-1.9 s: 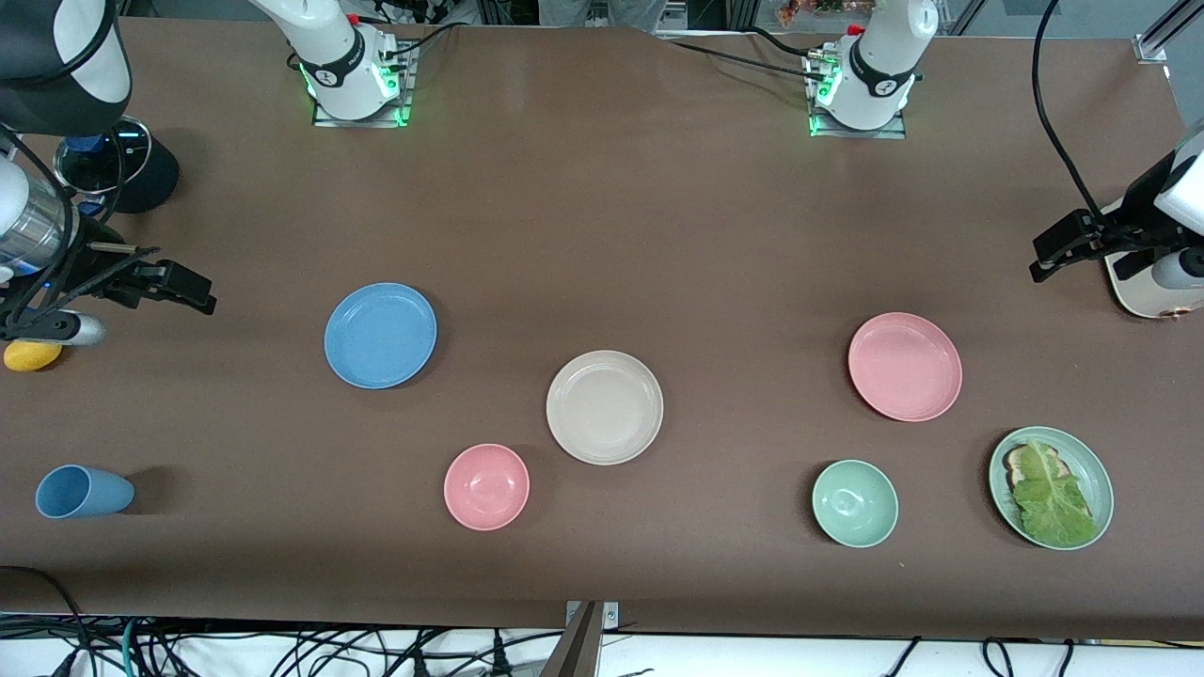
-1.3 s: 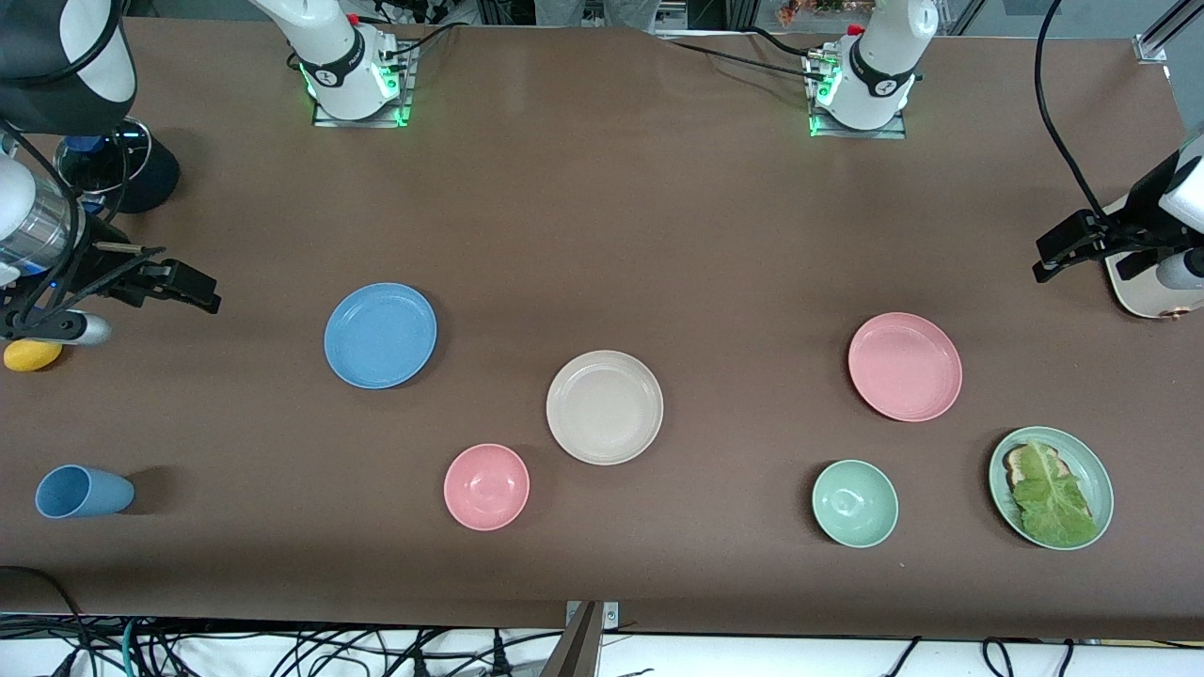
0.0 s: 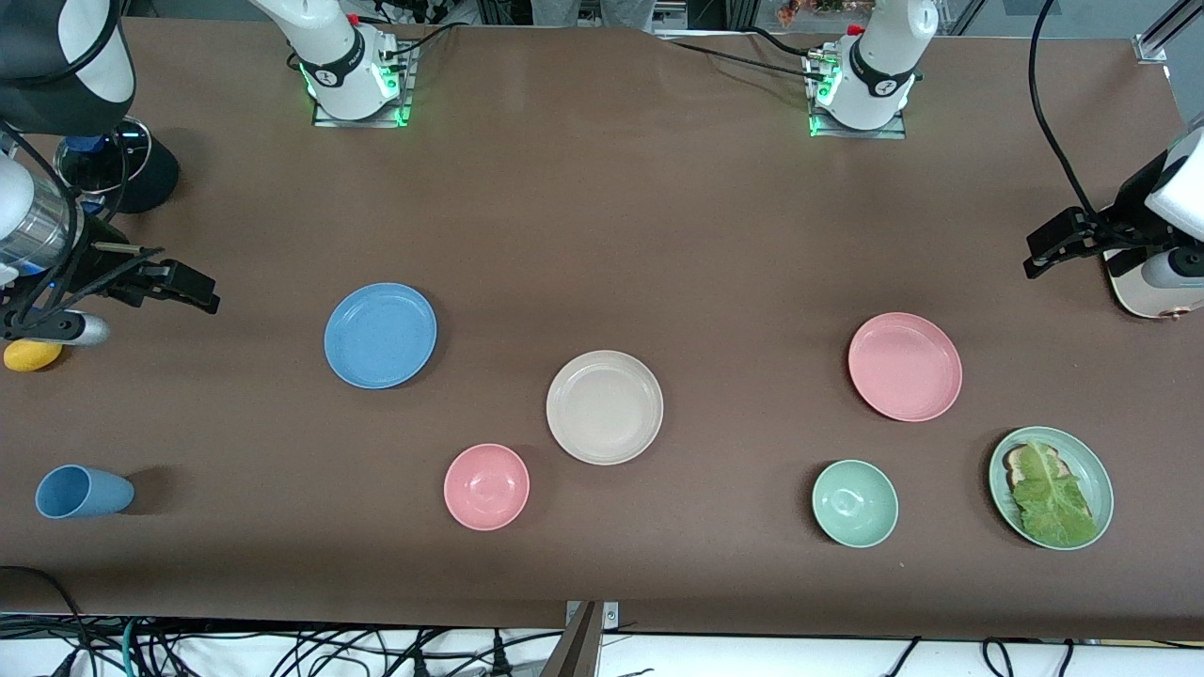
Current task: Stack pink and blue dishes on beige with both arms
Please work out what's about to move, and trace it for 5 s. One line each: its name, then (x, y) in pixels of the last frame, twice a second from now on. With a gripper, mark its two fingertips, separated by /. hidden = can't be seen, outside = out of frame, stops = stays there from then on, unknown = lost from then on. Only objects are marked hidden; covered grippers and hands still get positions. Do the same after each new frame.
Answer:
pink plate: (905, 367) (905, 367) (905, 367) (905, 367) (905, 367) (905, 367) (905, 367) (905, 367) (904, 367) (896, 370) (851, 375)
robot's left gripper: (1030, 270)/(1107, 269) (1020, 268)/(1097, 268) (1019, 268)/(1096, 268) (1018, 267)/(1094, 267) (1000, 295)/(1069, 293) (953, 343)/(1010, 339) (956, 363)/(1009, 364) (932, 364)/(980, 366) (938, 363)/(957, 364) (952, 364)/(956, 364) (921, 361)/(924, 361)

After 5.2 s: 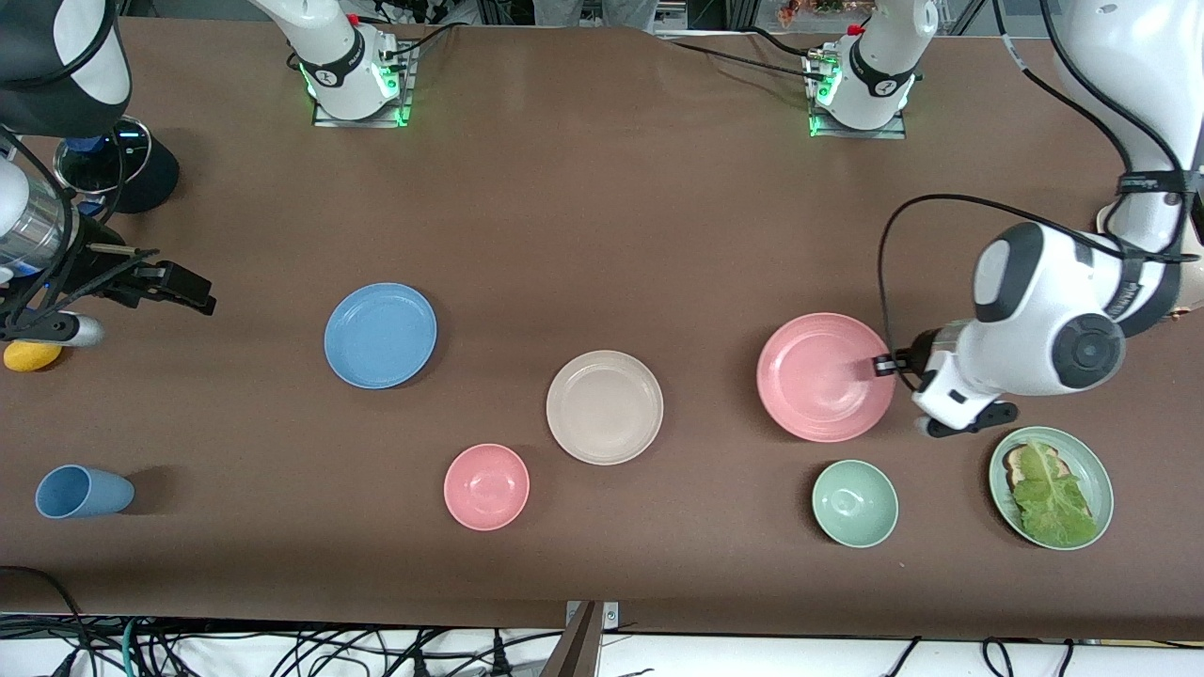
pink plate: (826, 378) (701, 373) (634, 380) (615, 399) (604, 406) stops
blue plate: (380, 335) (380, 335) (380, 335) (380, 335) (380, 335) (380, 335) (382, 335) (390, 341) (403, 344) (490, 358) (576, 371)
robot's left gripper: (878, 359)/(881, 359) (755, 352)/(758, 351) (681, 357)/(684, 356) (663, 370)/(665, 369) (663, 389)/(687, 377) (730, 402)/(778, 384) (834, 407)/(886, 395) (925, 379)/(982, 376) (1004, 314)/(1072, 308) (1018, 282)/(1092, 277) (1021, 283)/(1095, 279)
robot's right gripper: (141, 301)/(209, 308) (165, 328)/(232, 331) (207, 344)/(269, 344) (266, 355)/(319, 355) (297, 343)/(345, 343) (312, 339)/(353, 338) (327, 341)/(348, 341) (334, 342)/(339, 342) (335, 345)/(338, 345) (431, 356)/(434, 356) (519, 364)/(521, 365)

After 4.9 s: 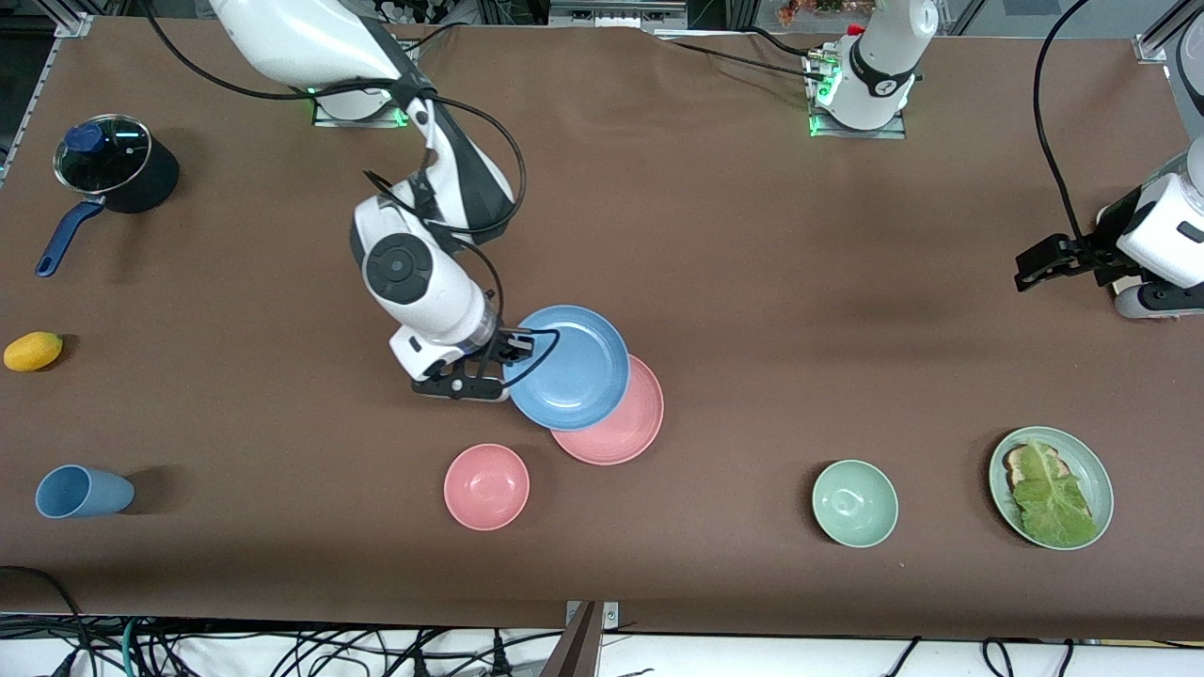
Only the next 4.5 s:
blue plate: (566, 367) (601, 384) (605, 395) (608, 402) stops
robot's right gripper: (505, 360)/(508, 360) (545, 373)/(547, 374) (549, 386)/(551, 386) (549, 392)/(554, 393) (522, 398)/(556, 401) (408, 402)/(459, 406) (274, 339)/(340, 342) (208, 286)/(276, 290) (133, 257)/(203, 256) (138, 256)/(209, 253)

